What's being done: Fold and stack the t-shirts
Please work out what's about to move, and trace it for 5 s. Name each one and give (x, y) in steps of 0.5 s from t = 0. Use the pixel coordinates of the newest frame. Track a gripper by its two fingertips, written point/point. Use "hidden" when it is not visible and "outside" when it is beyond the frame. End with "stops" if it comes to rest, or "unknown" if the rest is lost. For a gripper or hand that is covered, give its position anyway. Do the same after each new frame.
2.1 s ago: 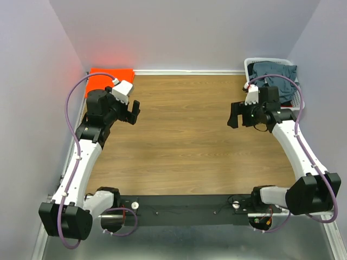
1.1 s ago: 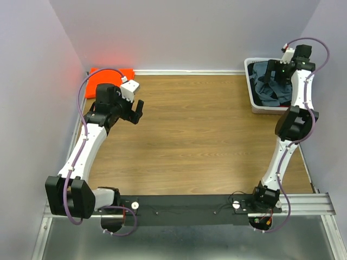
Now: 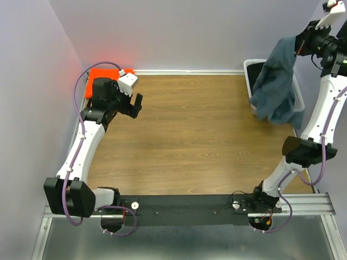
blue-grey t-shirt: (277, 87) (247, 118) (228, 136) (224, 137) (213, 138) (197, 139) (195, 140) (186, 137) (187, 130) (188, 134) (188, 134)
robot's left gripper: (125, 97)/(141, 106) (123, 87)/(138, 97) (155, 109)/(162, 124) (187, 126)/(191, 140) (161, 132)/(161, 132) (151, 123)/(155, 132) (150, 109)/(156, 119) (136, 100)/(144, 108) (141, 107)/(150, 119) (185, 138)/(186, 151) (195, 148)/(193, 159)
robot's right gripper: (288, 41)/(288, 41) (204, 87)/(214, 76) (223, 119)/(235, 112) (243, 117)/(257, 112) (242, 115)/(255, 111) (225, 124)/(236, 120) (202, 139)/(213, 133) (190, 120)/(190, 120) (191, 131)/(200, 123) (210, 132)/(218, 130) (209, 135)/(213, 135)

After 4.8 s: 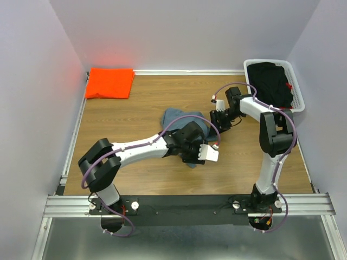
blue-grey t-shirt: (188, 134) (188, 134) (188, 134) (188, 134) (187, 133) (187, 131) (187, 130) (187, 129) (187, 129) (177, 133) (175, 133)
robot's left gripper: (198, 150)/(196, 160) (191, 146)/(191, 146) (186, 129)/(186, 133) (195, 154)/(193, 161) (194, 149)/(192, 155) (192, 145)/(190, 152) (192, 139)/(190, 147) (187, 135)/(187, 135) (159, 107)/(159, 107) (123, 116)/(123, 116) (125, 117)/(125, 117)
robot's right gripper: (210, 135)/(215, 134) (211, 137)/(211, 137) (213, 130)/(213, 130) (214, 131)/(214, 131) (214, 133)/(214, 133) (214, 134)/(214, 134) (214, 134)/(214, 134) (214, 135)/(214, 135) (224, 127)/(224, 127) (228, 123)/(228, 123) (222, 128)/(227, 126)

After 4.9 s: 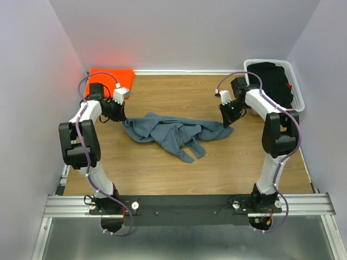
blue-grey t-shirt: (175, 133) (175, 133) (175, 134) (176, 134) (176, 134) (175, 131) (175, 107) (174, 72) (172, 58) (170, 59) (169, 64)
robot's left gripper: (126, 119)/(126, 119) (125, 115)/(125, 115) (120, 117)/(124, 120) (122, 121)/(127, 126) (126, 120)/(130, 124) (129, 114)/(129, 114) (109, 73)/(109, 73) (81, 21)/(81, 21) (59, 19)/(59, 19) outside outside
robot's right gripper: (224, 127)/(225, 126) (225, 131)/(225, 131) (226, 129)/(226, 129) (226, 128)/(226, 128) (226, 128)/(226, 128) (226, 126)/(226, 126) (237, 93)/(237, 93) (266, 32)/(266, 32) (285, 17)/(285, 17) (291, 2)/(291, 2) (258, 9)/(258, 9)

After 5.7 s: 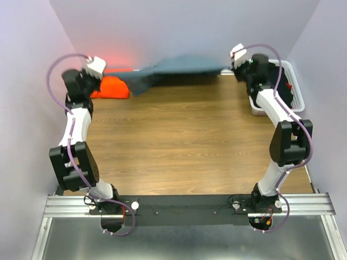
blue-grey t-shirt: (168, 71) (166, 85) (178, 101) (178, 112) (178, 112) (181, 116) (182, 117) (183, 119) (183, 121) (183, 122) (185, 125)
robot's left gripper: (99, 74)/(99, 74) (93, 71)/(93, 71) (98, 120)/(102, 127) (109, 114)/(113, 120) (126, 115)/(127, 116) (117, 131)/(118, 131) (129, 112)/(132, 114) (124, 129)/(125, 130) (123, 130)/(126, 134) (153, 160)/(153, 162) (162, 172)/(162, 173)
robot's right gripper: (235, 69)/(235, 69) (237, 75)/(237, 75) (243, 119)/(250, 109) (235, 118)/(238, 115) (231, 123)/(233, 122) (239, 133)/(239, 132) (239, 131)/(240, 131) (243, 132)/(243, 131) (242, 133)/(244, 132) (241, 135)/(242, 134) (243, 139)/(245, 138)

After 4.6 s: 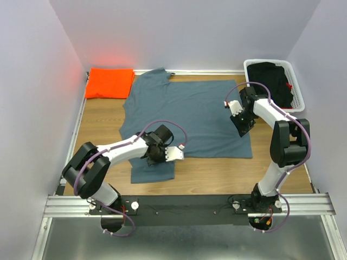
blue-grey t-shirt: (183, 122) (185, 126) (187, 128) (187, 128) (184, 128) (184, 128) (184, 128) (184, 128) (183, 128) (183, 126) (183, 121)
robot's left gripper: (155, 162)/(155, 163) (163, 174)/(162, 175) (150, 147)/(151, 152) (134, 149)/(135, 152) (141, 141)/(142, 149) (144, 165)/(143, 172) (140, 170)/(139, 178) (137, 167)/(136, 176) (136, 171)/(136, 171) (135, 164)/(135, 164) (132, 145)/(132, 145)
robot's right gripper: (241, 136)/(242, 135) (245, 142)/(246, 140) (246, 146)/(248, 144) (247, 154)/(249, 152) (248, 148)/(253, 143) (250, 162)/(253, 157) (253, 158)/(253, 158) (253, 158)/(253, 158) (252, 157)/(252, 157) (255, 155)/(255, 155) (256, 145)/(256, 145)

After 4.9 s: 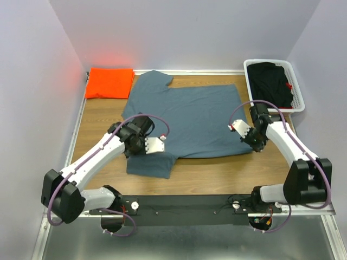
blue-grey t-shirt: (183, 122) (183, 116) (183, 114) (183, 113) (183, 113) (183, 113) (183, 113) (183, 116) (183, 121) stops
robot's left gripper: (131, 151)/(131, 151) (134, 133)/(134, 133) (134, 125)/(134, 125) (133, 125)/(133, 125) (127, 114)/(129, 123) (118, 131)/(123, 138) (124, 142)/(128, 146) (125, 149)/(125, 149) (119, 150)/(122, 153) (127, 156)/(129, 161) (128, 155)/(131, 161)
robot's right gripper: (256, 151)/(256, 151) (253, 137)/(253, 137) (250, 132)/(250, 132) (249, 128)/(249, 128) (245, 128)/(249, 123) (246, 135)/(252, 133) (243, 140)/(249, 139) (248, 143)/(248, 143) (250, 146)/(255, 144) (210, 145)/(214, 142) (176, 159)/(181, 155)

